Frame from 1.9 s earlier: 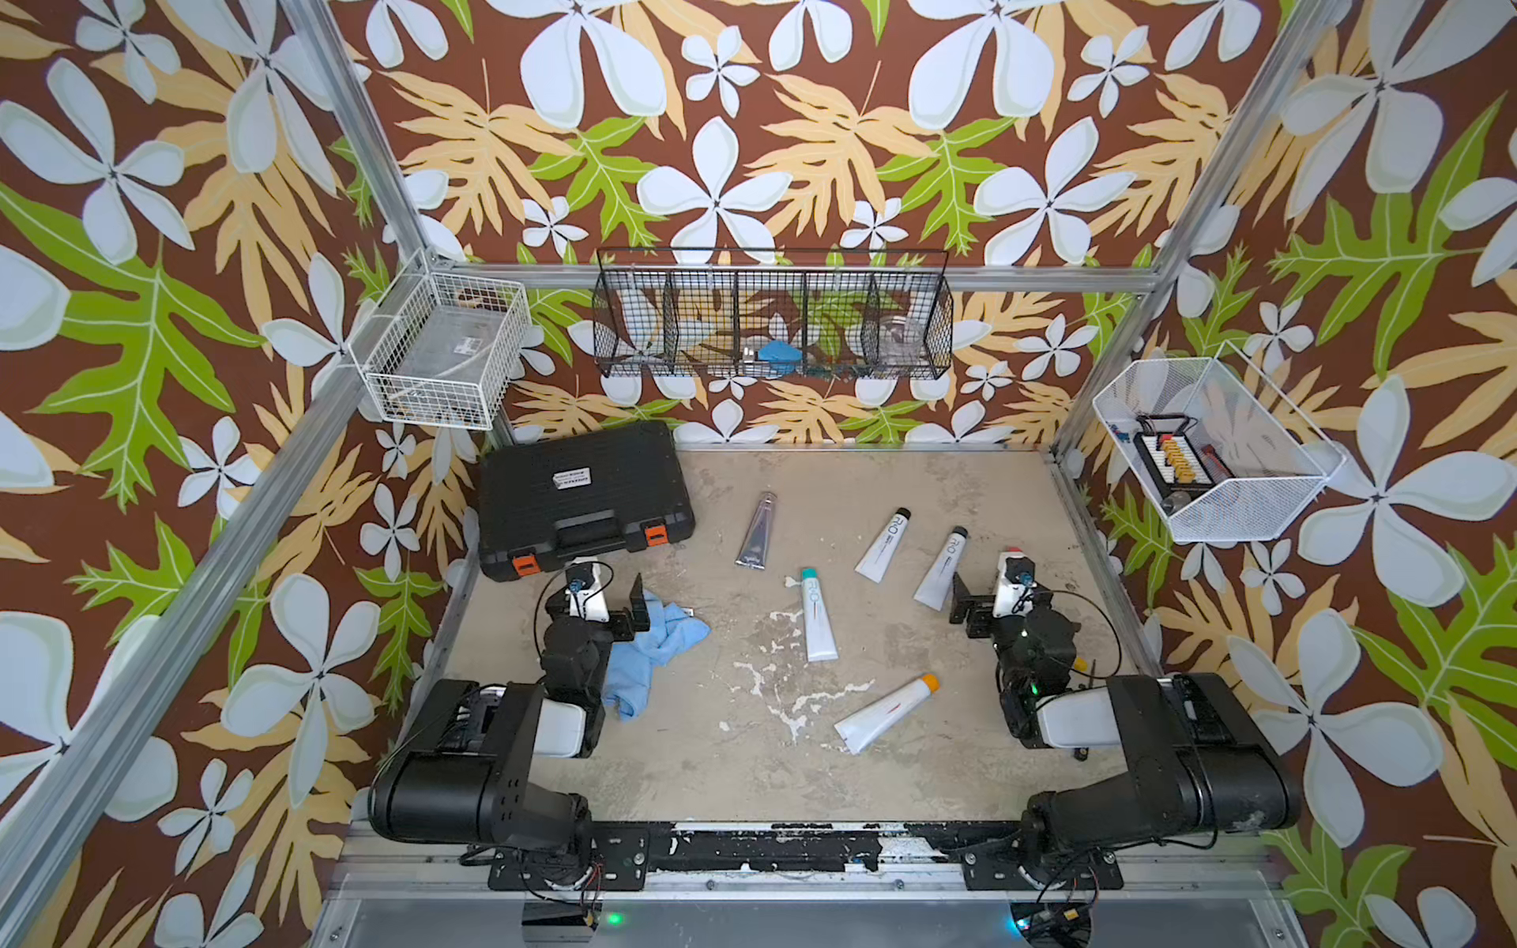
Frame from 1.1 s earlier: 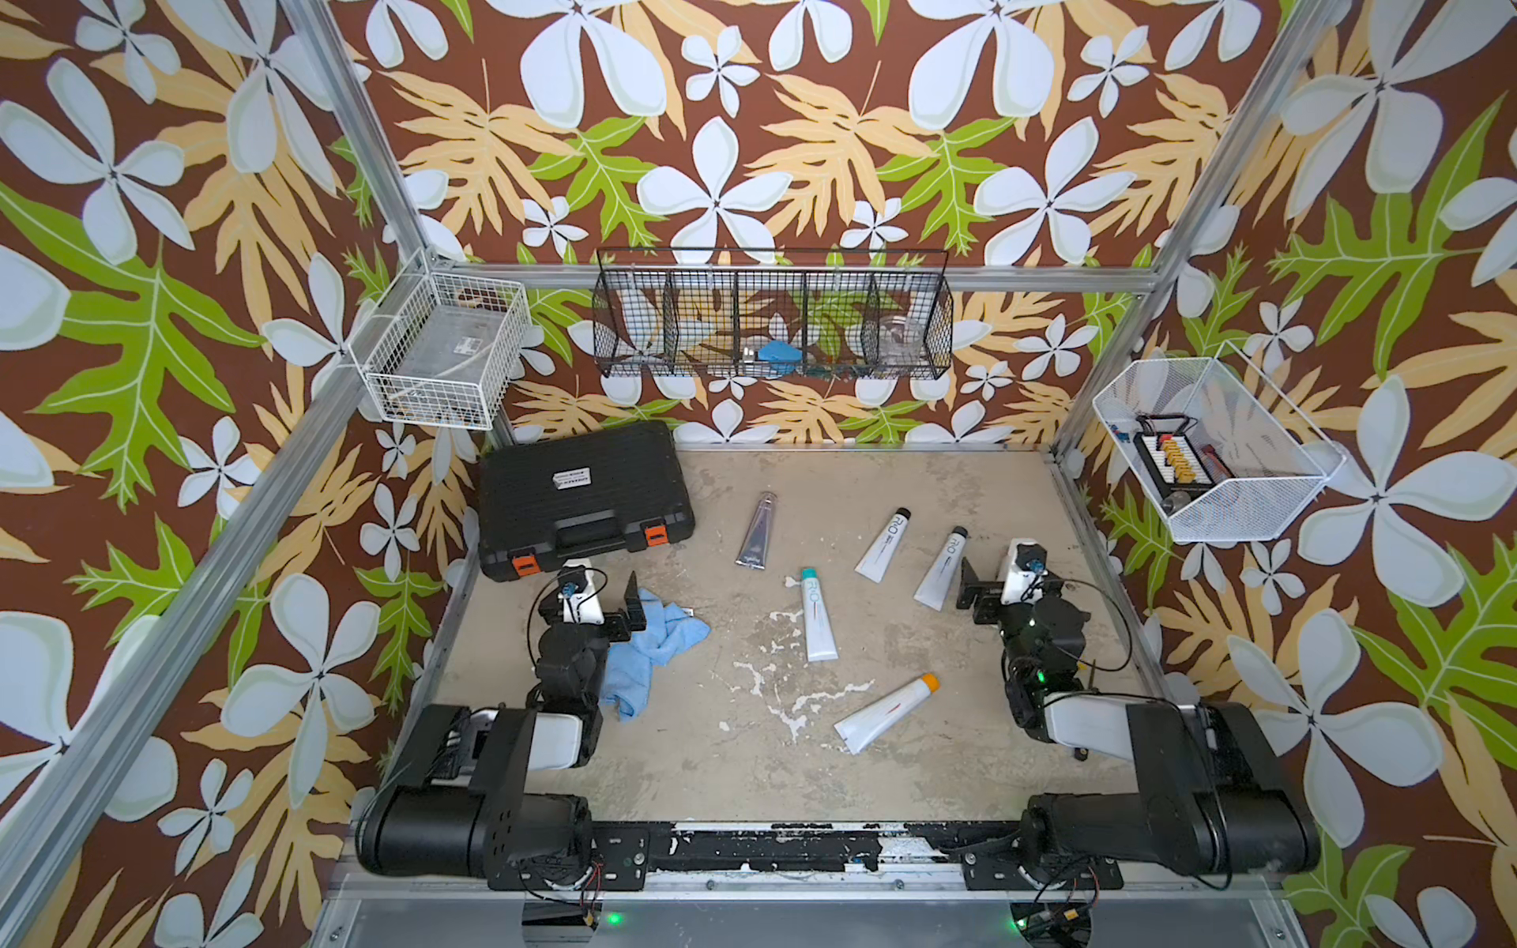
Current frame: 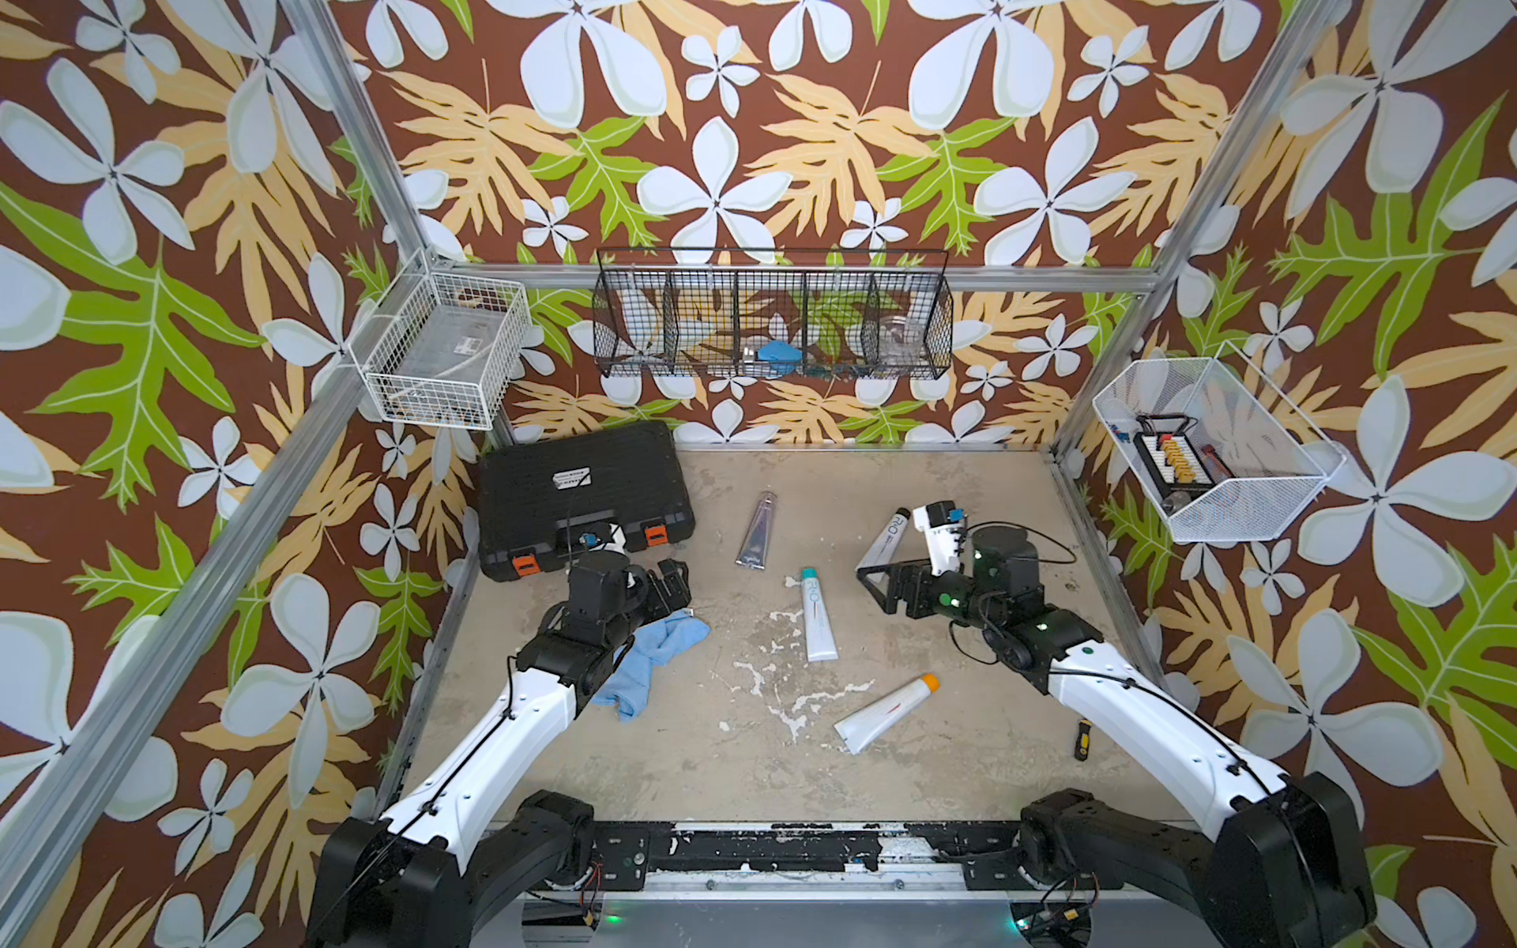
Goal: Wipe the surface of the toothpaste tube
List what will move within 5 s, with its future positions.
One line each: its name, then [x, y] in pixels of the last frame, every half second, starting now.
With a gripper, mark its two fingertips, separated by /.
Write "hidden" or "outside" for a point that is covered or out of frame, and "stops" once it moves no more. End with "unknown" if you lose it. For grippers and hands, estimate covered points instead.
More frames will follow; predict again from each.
blue cloth: [647, 652] [647, 652] [647, 652] [647, 652] [647, 652] [647, 652] [648, 652] [650, 651] [653, 649] [656, 647] [692, 602]
white tube with teal cap: [815, 614] [815, 614] [815, 614] [815, 614] [820, 616] [812, 641] [816, 647] [817, 646] [815, 639] stops
robot's left gripper: [632, 588]/[683, 567] [614, 638]/[665, 612] [620, 644]/[660, 624] [627, 638]/[666, 618] [630, 640]/[669, 620] [632, 642]/[670, 622] [637, 643]/[674, 623] [648, 635]/[672, 621] [657, 624]/[675, 614] [661, 619]/[675, 611] [682, 574]/[683, 573]
robot's right gripper: [860, 571]/[898, 566] [816, 591]/[856, 582] [800, 579]/[843, 570] [792, 586]/[823, 577] [793, 592]/[808, 587] [781, 629]/[791, 618] [771, 639]/[784, 609] [800, 661]/[826, 627] [826, 673]/[862, 647] [836, 643]/[874, 620] [807, 620]/[836, 593]

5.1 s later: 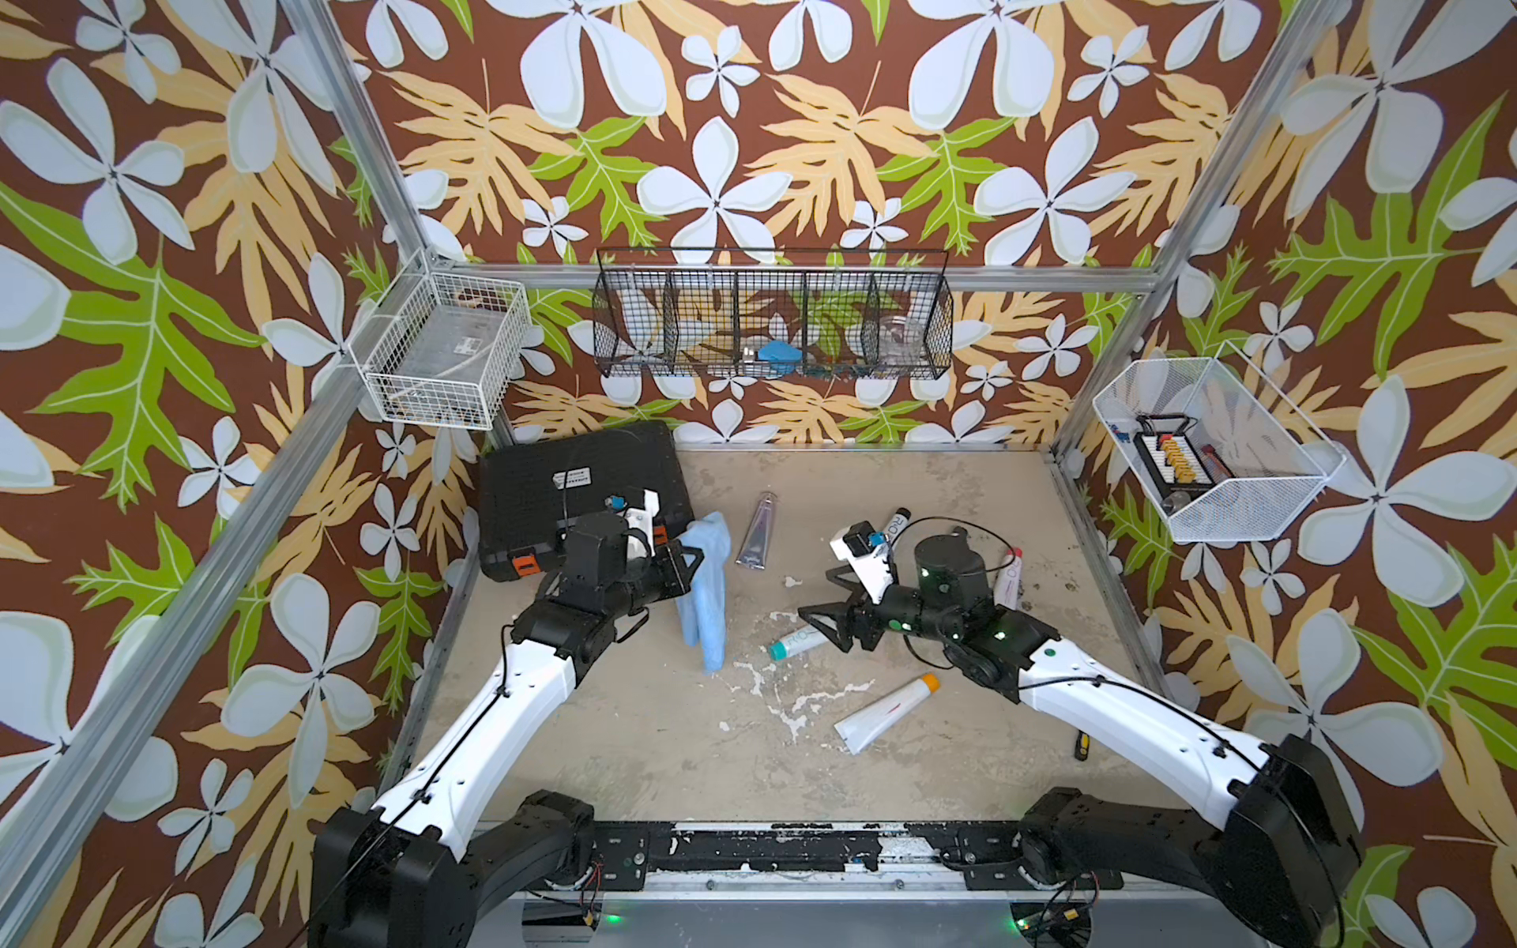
blue cloth: [702, 588] [769, 596] [811, 597] [834, 591] [874, 595] [865, 605] [855, 610] [846, 623] [827, 644] stops
robot's left gripper: [700, 554]/[702, 554] [795, 557]/[796, 557] [824, 571]/[825, 572] [777, 543]/[804, 552] [747, 631]/[775, 640] [756, 630]/[783, 648] [770, 640]/[792, 659] stops
robot's right gripper: [800, 611]/[826, 576] [808, 597]/[834, 541] [812, 593]/[827, 559] [839, 561]/[841, 558] [872, 571]/[875, 570] [855, 584]/[858, 583] [843, 587]/[846, 586] [835, 597]/[838, 596] [812, 616]/[814, 615] stops

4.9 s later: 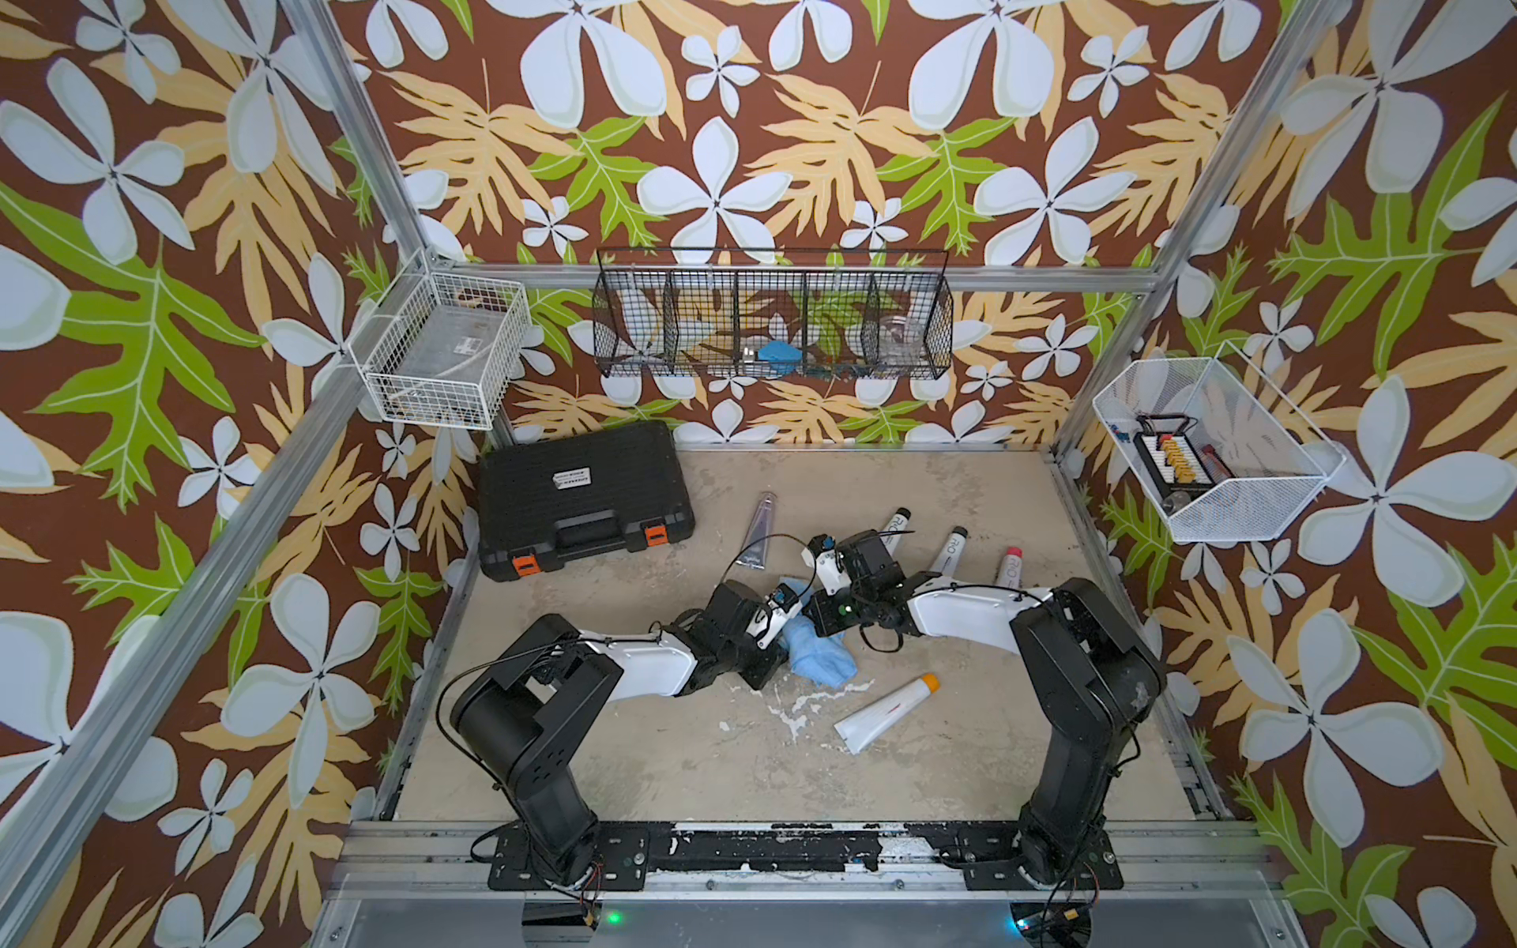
blue cloth: [820, 642] [849, 629] [829, 646] [817, 658] [836, 646] [844, 641] [819, 653] [810, 666] [825, 663] [841, 648] [822, 666]
robot's right gripper: [807, 616]/[809, 615] [846, 603]/[848, 602] [811, 621]/[814, 620] [795, 630]/[797, 629] [819, 621]/[821, 620] [842, 616]/[844, 616] [802, 628]/[805, 627] [787, 639]/[789, 638] [812, 637]/[815, 636] [843, 622]/[845, 621] [805, 642]/[807, 640]

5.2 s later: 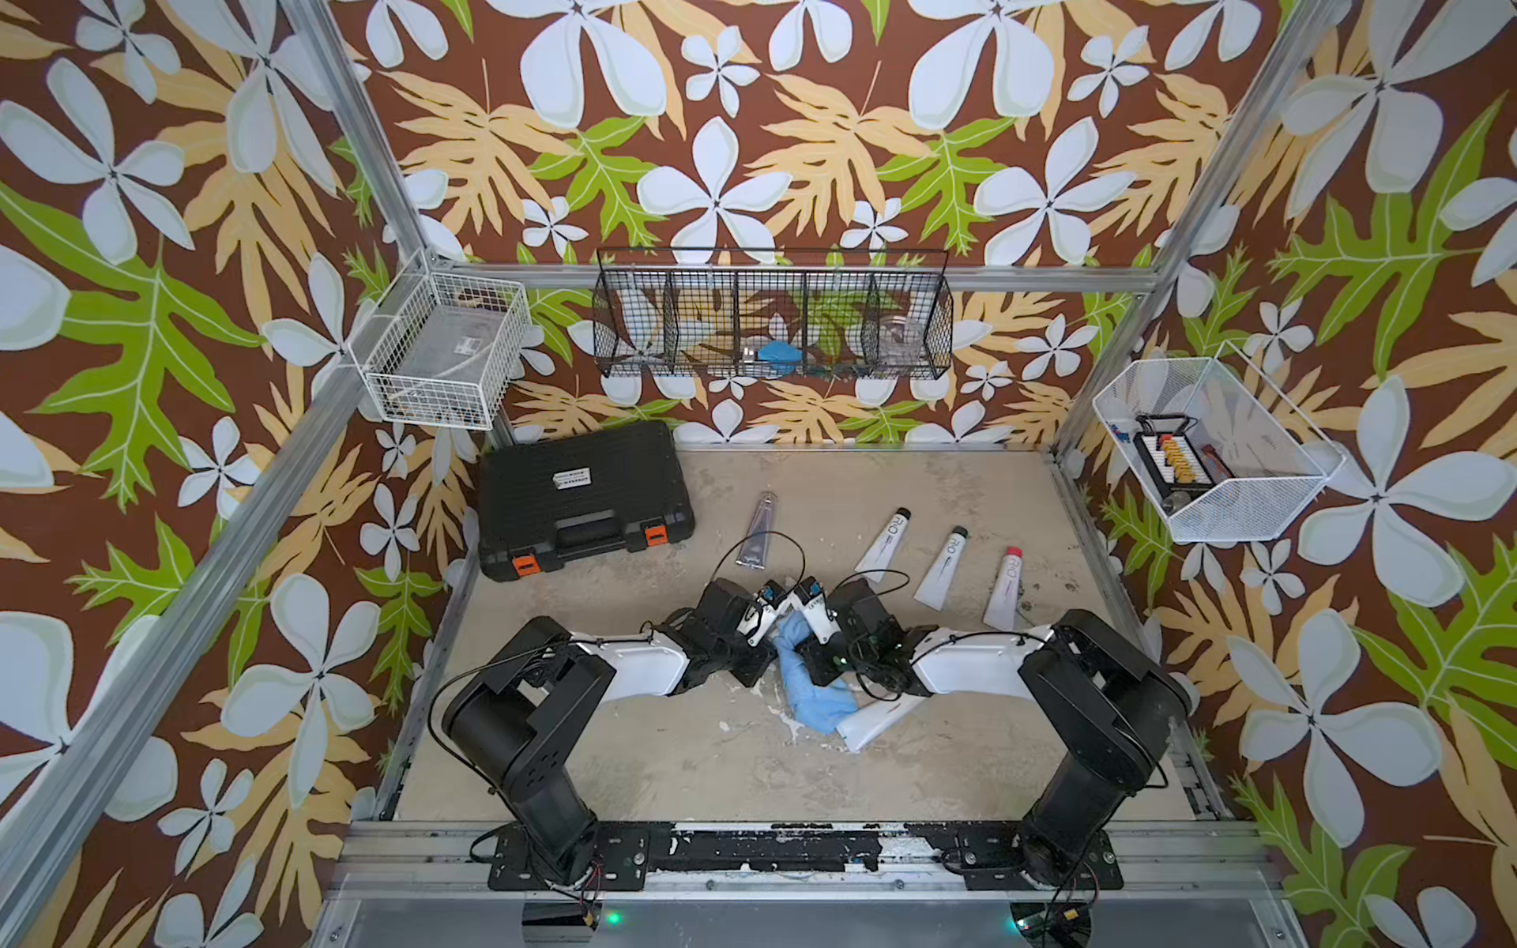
blue cloth: [813, 675] [816, 660] [822, 644] [818, 648] [818, 650] [827, 642] [839, 627] [862, 584] [890, 559] stops
white tube with teal cap: hidden hidden [796, 628] hidden hidden hidden [796, 630] [795, 628] [781, 622] [742, 613] [665, 592]
robot's left gripper: [766, 645]/[777, 655] [768, 644]/[779, 654] [771, 646]/[781, 656] [771, 647]/[781, 657] [770, 649]/[780, 659] [771, 648]/[782, 658] [771, 647]/[782, 657] [765, 643]/[776, 653] [756, 638]/[768, 647] [719, 640]/[733, 643] [648, 626]/[663, 623]
robot's right gripper: [794, 652]/[796, 651] [799, 633]/[801, 632] [812, 611]/[814, 610] [827, 616]/[829, 615] [775, 635]/[777, 634] [801, 623]/[804, 622] [837, 600]/[840, 599] [862, 543]/[865, 542] [891, 533]/[894, 533] stops

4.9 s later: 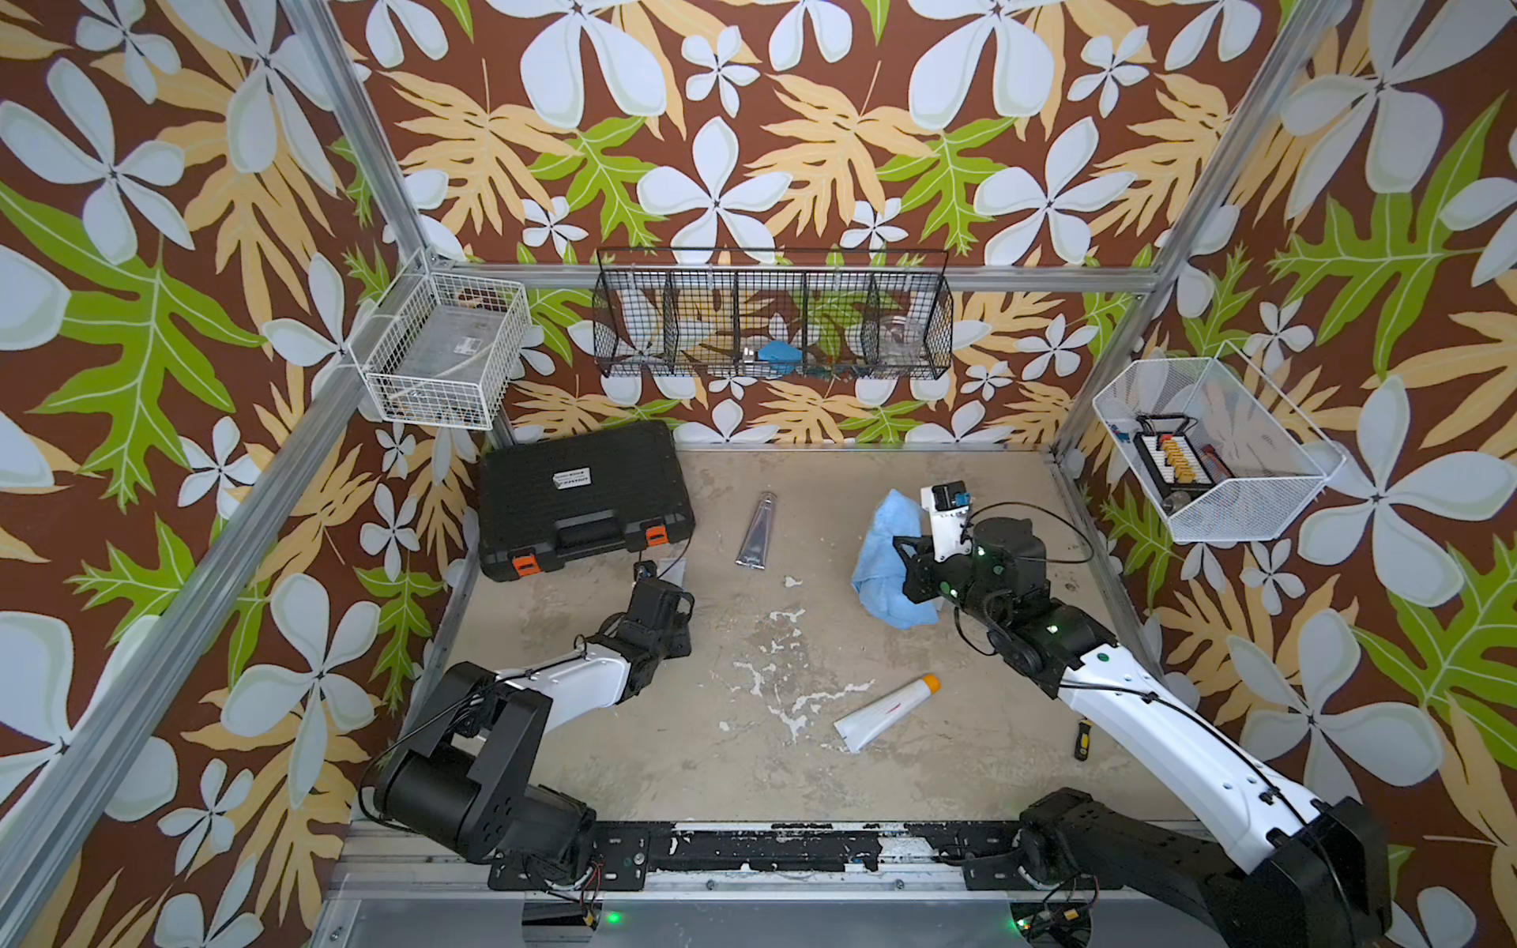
blue cloth: [896, 564] [898, 562] [901, 562] [898, 590] [891, 598] stops
metallic purple tube: [758, 531] [758, 531] [758, 531] [758, 531] [758, 531] [758, 532] [755, 548] [762, 597] [766, 617] [766, 619] hidden
robot's left gripper: [658, 627]/[674, 625] [645, 630]/[665, 626] [646, 594]/[680, 588] [728, 513]/[763, 516] [751, 496]/[786, 502] [756, 507]/[780, 512] [764, 528]/[776, 531] [766, 576]/[778, 578] [756, 594]/[786, 595] [735, 632]/[774, 633] [761, 646]/[799, 648]
robot's right gripper: [894, 539]/[898, 538] [897, 537]/[900, 537] [903, 538]/[906, 537] [895, 566]/[898, 565] [887, 573]/[889, 572] stops

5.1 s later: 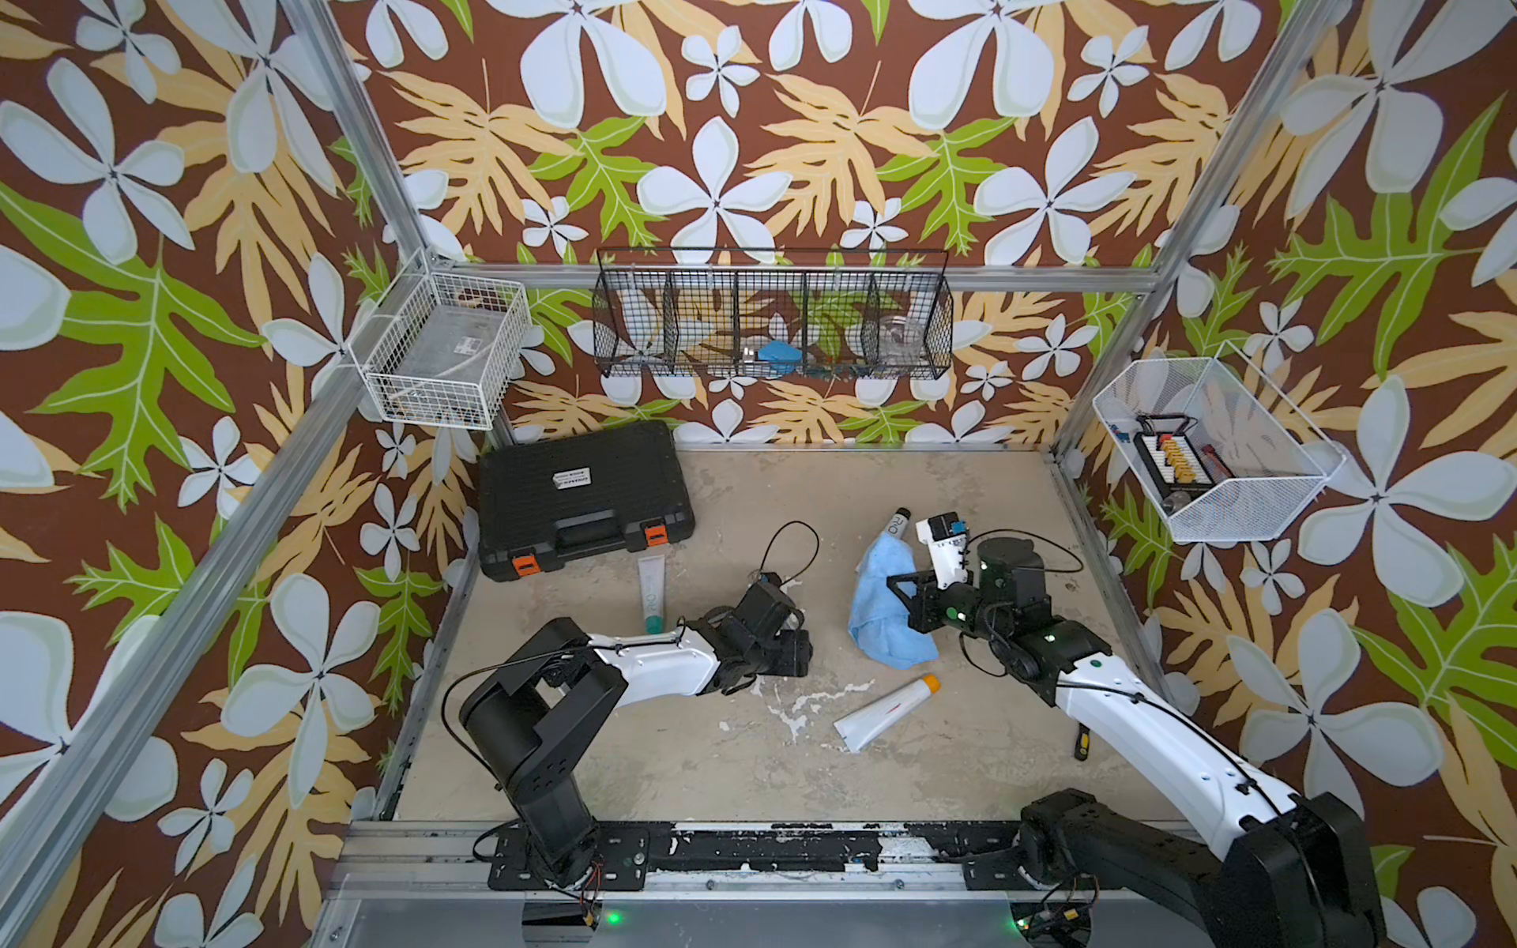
blue cloth: [891, 604] [920, 604] [908, 614] [896, 621] [888, 623] [883, 621] [869, 619] [855, 616] [850, 616] [830, 614] [806, 611]
robot's left gripper: [772, 650]/[811, 653] [817, 636]/[855, 640] [798, 571]/[836, 575] [754, 547]/[788, 546] [752, 572]/[783, 572] [747, 590]/[777, 591] [720, 597]/[755, 598] [723, 601]/[756, 598] [729, 606]/[757, 603] stops
robot's right gripper: [888, 580]/[891, 580] [920, 578]/[923, 578] [910, 589]/[913, 588] [892, 601]/[894, 601] [881, 597]/[883, 597] [879, 597]/[881, 597] [866, 590]/[868, 589] [849, 592]/[851, 591] [845, 589]/[847, 588] [826, 579]/[828, 578] [773, 590]/[775, 590]

